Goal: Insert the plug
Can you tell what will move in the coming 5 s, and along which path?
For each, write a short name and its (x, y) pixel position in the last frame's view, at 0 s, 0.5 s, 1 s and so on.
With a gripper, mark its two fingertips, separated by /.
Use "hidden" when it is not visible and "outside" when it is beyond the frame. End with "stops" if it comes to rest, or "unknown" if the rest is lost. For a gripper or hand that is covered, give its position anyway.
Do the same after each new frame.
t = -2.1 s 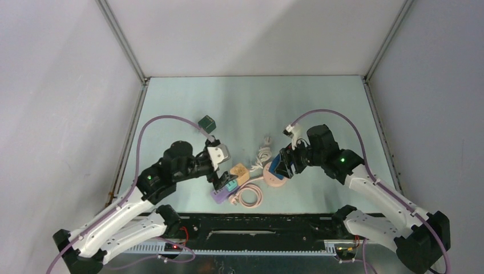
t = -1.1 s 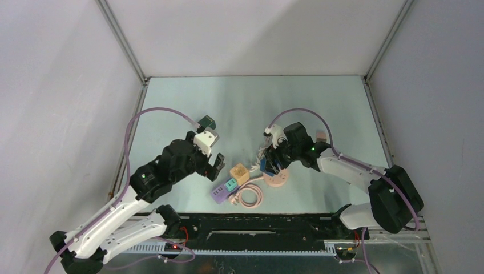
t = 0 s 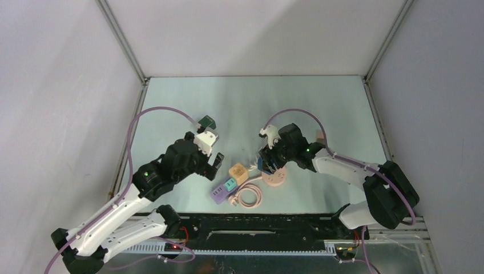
round pink socket: (274, 175) (271, 175) (270, 174) (267, 173) (264, 174) (262, 175) (262, 176) (262, 176) (263, 176) (266, 176) (268, 178)
purple power strip with orange and teal adapters: (229, 185) (228, 185) (228, 184) (226, 183) (224, 182) stops
coiled pink cable: (247, 195) (246, 195) (245, 194) (244, 192) (241, 189) stops
bundled white cable: (258, 157) (256, 158) (255, 158) (252, 157) (249, 158) (247, 159) hidden hidden hidden hidden (253, 158)
robot's left gripper: (201, 149)/(220, 163) (201, 149)/(220, 163) (201, 149)/(220, 163) (205, 152)/(224, 165) (228, 152)/(241, 158) (234, 152)/(245, 155) (244, 151)/(253, 156) (250, 156)/(254, 159) (254, 157)/(256, 159) (257, 158)/(259, 158) (246, 159)/(246, 159)
robot's right gripper: (262, 167)/(270, 158) (260, 168)/(269, 159) (258, 167)/(268, 159) (255, 166)/(266, 158) (252, 167)/(264, 160) (251, 167)/(263, 161) (253, 169)/(265, 163) (253, 169)/(264, 162) (254, 169)/(266, 162) (257, 168)/(269, 163) (265, 177)/(280, 169)

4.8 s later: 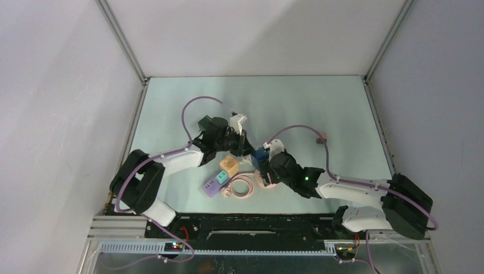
blue cube adapter: (261, 157) (262, 162) (263, 165) (263, 166) (264, 166) (264, 167) (267, 170) (270, 175) (272, 176) (272, 176) hidden
round pink socket: (267, 176) (270, 181) (272, 182) (272, 182) (272, 182) (272, 182) (273, 184) (275, 186) (275, 188) (276, 188) (277, 191)
coiled pink cable: (240, 185) (241, 192) (242, 195) stops
robot's left gripper: (253, 151)/(255, 152) (244, 162)/(249, 164) (242, 156)/(250, 161) (241, 157)/(251, 162) (216, 143)/(232, 148) (207, 148)/(225, 152) stops
robot's right gripper: (261, 173)/(275, 166) (266, 178)/(280, 171) (267, 170)/(285, 161) (265, 158)/(282, 153) (251, 156)/(268, 145) (253, 165)/(267, 155) (255, 167)/(266, 159) (261, 172)/(272, 164) (263, 172)/(276, 166) (263, 171)/(276, 166) (268, 178)/(281, 173)

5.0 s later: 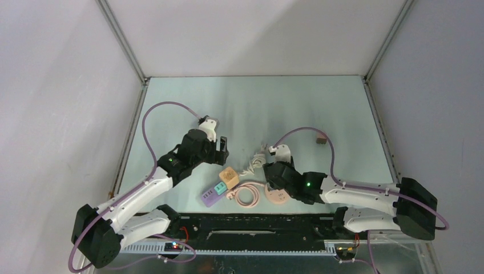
dark green cube adapter: (206, 124) (206, 124) hidden hidden hidden hidden (207, 125) (224, 118) (241, 136) (252, 163) (253, 172)
robot's left gripper: (210, 148)/(228, 153) (210, 147)/(228, 151) (209, 145)/(227, 150) (204, 140)/(222, 142) (198, 122)/(217, 123) (198, 116)/(214, 123) (202, 125)/(212, 129) (214, 115)/(225, 121) (237, 135)/(244, 142) (250, 162)/(252, 173) (251, 172)/(253, 183)
robot's right gripper: (268, 178)/(281, 173) (266, 173)/(280, 170) (268, 182)/(282, 178) (269, 177)/(290, 170) (275, 169)/(295, 163) (276, 168)/(294, 162) (277, 168)/(295, 161) (279, 167)/(296, 160) (275, 168)/(286, 155) (267, 173)/(270, 158) (253, 179)/(254, 166)

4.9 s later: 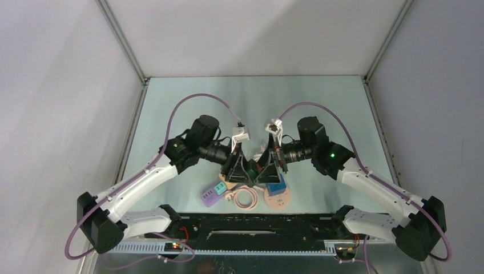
blue cube adapter: (276, 184) (276, 184) (276, 184) (276, 184) (276, 183) (275, 181) (273, 172) hidden (271, 167) stops
dark green cube adapter: (253, 171) (253, 177) (262, 167) (284, 160) (294, 160) (304, 159) (307, 159) (312, 156) (292, 168) (287, 174) (284, 177)
round pink socket: (277, 197) (277, 197) (277, 197) (277, 197) (277, 197) (278, 197) hidden (275, 179) stops
robot's left gripper: (251, 171)/(253, 182) (250, 174)/(252, 185) (241, 149)/(252, 165) (247, 174)/(256, 187) (265, 199)/(269, 209) (272, 217)/(274, 223) (289, 197)/(292, 202) (295, 176)/(299, 184) (251, 141)/(262, 152) (199, 138)/(220, 147) (194, 145)/(215, 152)
robot's right gripper: (254, 180)/(255, 166) (251, 178)/(251, 169) (262, 167)/(268, 159) (287, 161)/(296, 156) (298, 158)/(308, 154) (303, 157)/(313, 154) (306, 158)/(318, 155) (308, 154)/(320, 152) (290, 167)/(300, 163) (282, 176)/(292, 168) (280, 177)/(289, 169)

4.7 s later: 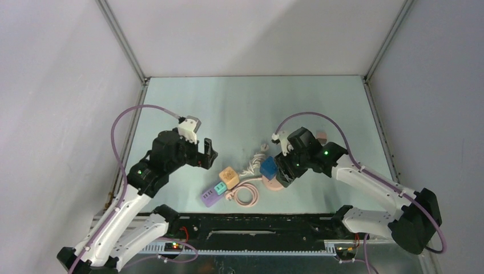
robot's left gripper: (196, 146)/(216, 153) (193, 145)/(214, 152) (193, 145)/(214, 151) (193, 145)/(214, 151) (193, 145)/(214, 151) (193, 145)/(214, 151) (193, 145)/(213, 151) (192, 144)/(213, 151) (199, 144)/(219, 150) (199, 134)/(219, 138) (198, 129)/(218, 133)
robot's right gripper: (282, 177)/(291, 169) (278, 177)/(287, 168) (277, 179)/(286, 170) (276, 179)/(285, 170) (276, 180)/(285, 171) (274, 179)/(284, 171) (274, 180)/(284, 173) (274, 185)/(287, 177) (280, 157)/(301, 150) (307, 128)/(327, 131) (315, 136)/(329, 136)

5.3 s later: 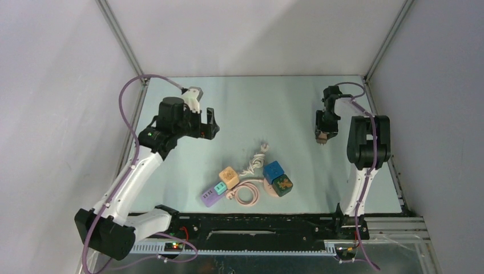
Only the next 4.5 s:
small pink plug: (321, 138) (296, 140) hidden hidden hidden hidden hidden (227, 142) (242, 149) (256, 155)
robot's left gripper: (198, 124)/(218, 128) (210, 129)/(226, 132) (238, 145)/(248, 145) (253, 161)/(263, 161) (261, 162)/(265, 162) (265, 159)/(265, 159) (248, 145)/(249, 145) (219, 138)/(220, 139) (224, 143)/(225, 145) (251, 155)/(252, 157)
robot's right gripper: (318, 138)/(326, 139) (294, 133)/(303, 132) (261, 159)/(268, 153) (259, 167)/(265, 159) (260, 167)/(267, 160) (262, 164)/(270, 157) (265, 151)/(284, 140) (280, 155)/(300, 147) (288, 160)/(307, 157) (296, 160)/(315, 159)

